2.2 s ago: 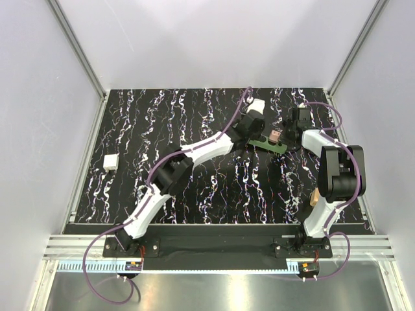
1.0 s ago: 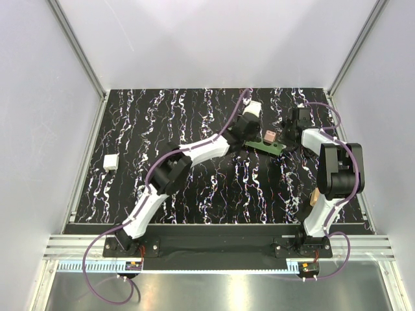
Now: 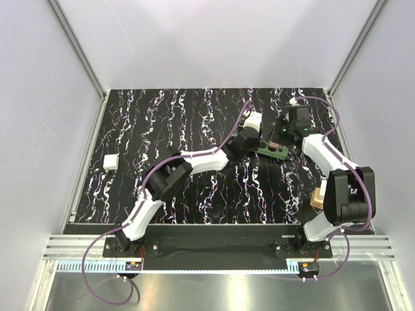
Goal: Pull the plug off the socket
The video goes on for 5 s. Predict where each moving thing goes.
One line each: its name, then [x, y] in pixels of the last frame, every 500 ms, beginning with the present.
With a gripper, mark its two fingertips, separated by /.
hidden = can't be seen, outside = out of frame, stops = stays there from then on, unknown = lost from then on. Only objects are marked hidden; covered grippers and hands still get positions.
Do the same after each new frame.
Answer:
robot's left gripper: [250, 135]/[258, 137] [249, 135]/[257, 138] [248, 137]/[256, 139] [248, 137]/[256, 139] [248, 137]/[256, 139] [249, 136]/[257, 139] [245, 134]/[254, 135] [247, 131]/[255, 133] [259, 114]/[266, 117] [248, 108]/[248, 108] [202, 130]/[221, 133]
robot's right gripper: [268, 138]/[273, 140] [264, 146]/[264, 146] [261, 146]/[261, 146] [260, 145]/[260, 145] [260, 144]/[260, 144] [260, 144]/[260, 144] [258, 142]/[258, 142] stops

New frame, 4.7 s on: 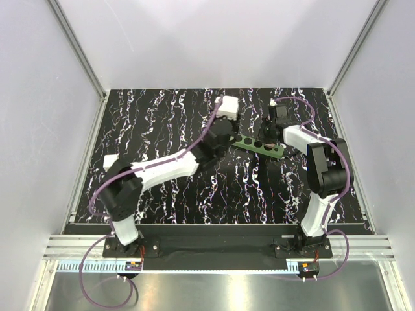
small green plug: hidden [209, 160] [209, 160] [209, 160] hidden hidden hidden hidden hidden [130, 161] [130, 161]
robot's left gripper: [222, 113]/[233, 115] [203, 143]/[222, 148] [205, 157]/[221, 163] [204, 156]/[218, 162] [206, 158]/[215, 162] [184, 155]/[193, 157] [130, 161]/[139, 156] [130, 162]/[137, 156] [123, 167]/[129, 159] [121, 168]/[130, 154] [168, 145]/[184, 139]

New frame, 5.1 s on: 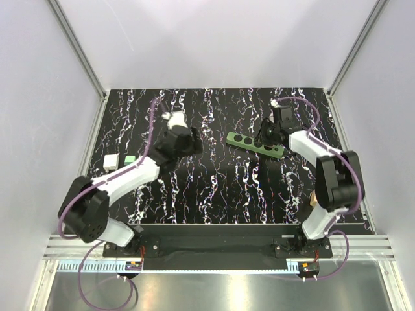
robot's left gripper: [186, 145]/[202, 143] [237, 139]/[253, 142] [260, 140]/[276, 146] [263, 140]/[276, 145] [265, 142]/[273, 144] [260, 141]/[268, 143] [258, 140]/[267, 142] [259, 140]/[267, 141] [265, 135]/[271, 137] [268, 131]/[283, 138] [265, 120]/[278, 124]
robot's right gripper: [255, 141]/[257, 141] [293, 139]/[301, 144] [290, 146]/[295, 150] [287, 145]/[291, 149] [282, 148]/[287, 152] [280, 147]/[285, 152] [277, 147]/[282, 152] [276, 147]/[281, 152] stops

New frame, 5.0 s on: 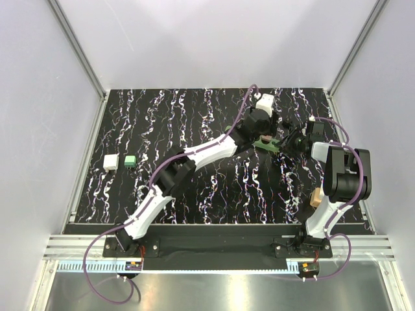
small pink plug: [267, 137] hidden hidden hidden hidden hidden hidden hidden hidden hidden [254, 98]
robot's left gripper: [264, 120]/[277, 124] [262, 134]/[275, 136] [264, 134]/[272, 135] [260, 133]/[269, 134] [259, 131]/[267, 132] [259, 130]/[268, 131] [260, 131]/[268, 132] [258, 128]/[266, 128] [247, 133]/[256, 133] [251, 128]/[259, 128] [246, 98]/[255, 97]
robot's right gripper: [276, 145]/[280, 149] [276, 145]/[280, 149] [276, 145]/[280, 149] [272, 143]/[280, 152] [276, 140]/[280, 148] [275, 138]/[278, 145] [275, 140]/[277, 144] [275, 136]/[277, 140] [267, 140]/[270, 143] [270, 135]/[273, 139] [275, 141]/[278, 145]

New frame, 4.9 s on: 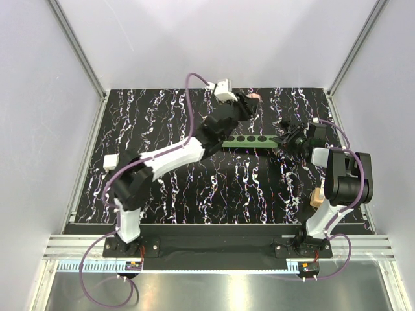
green power strip: [250, 141] [249, 142] [249, 142] [248, 143] [248, 143] [248, 143] [248, 143] [248, 143] [248, 141] [250, 135] [255, 131]
small pink plug: [254, 98] hidden hidden [155, 172] [147, 172] [143, 168] [142, 166] stops
robot's left gripper: [249, 100]/[257, 99] [196, 133]/[205, 133] [158, 161]/[167, 160] [151, 172]/[161, 171] [143, 171]/[151, 170] [140, 167]/[148, 165] [134, 163]/[150, 159] [142, 149]/[159, 147] [148, 143]/[165, 143] [151, 142]/[167, 143] [153, 144]/[168, 145]
robot's right gripper: [275, 140]/[278, 145] [275, 142]/[278, 146] [275, 142]/[278, 146] [275, 143]/[278, 147] [275, 142]/[278, 147] [275, 143]/[278, 147] [275, 142]/[278, 147] [275, 142]/[278, 147] [273, 143]/[276, 147] [272, 136]/[275, 140] [281, 123]/[284, 129]

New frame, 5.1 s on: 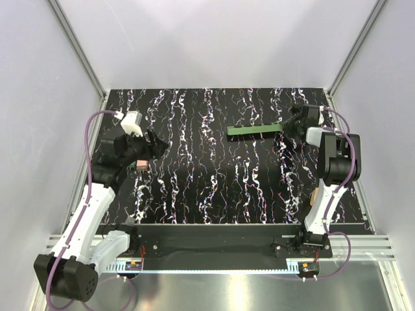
robot's left gripper: [153, 144]/[168, 145] [155, 143]/[170, 144] [194, 150]/[206, 155] [265, 142]/[274, 148] [291, 164]/[298, 170] [298, 168]/[305, 174] [298, 174]/[306, 181] [300, 182]/[312, 192] [312, 171]/[324, 180] [296, 174]/[308, 183] [288, 162]/[299, 173]
robot's right gripper: [282, 123]/[285, 129] [288, 120]/[304, 134] [300, 125]/[321, 138] [311, 150]/[333, 165] [323, 158]/[343, 176] [319, 169]/[336, 185] [318, 153]/[337, 170] [324, 153]/[339, 173] [335, 162]/[344, 180] [327, 159]/[336, 178] [317, 159]/[328, 179]

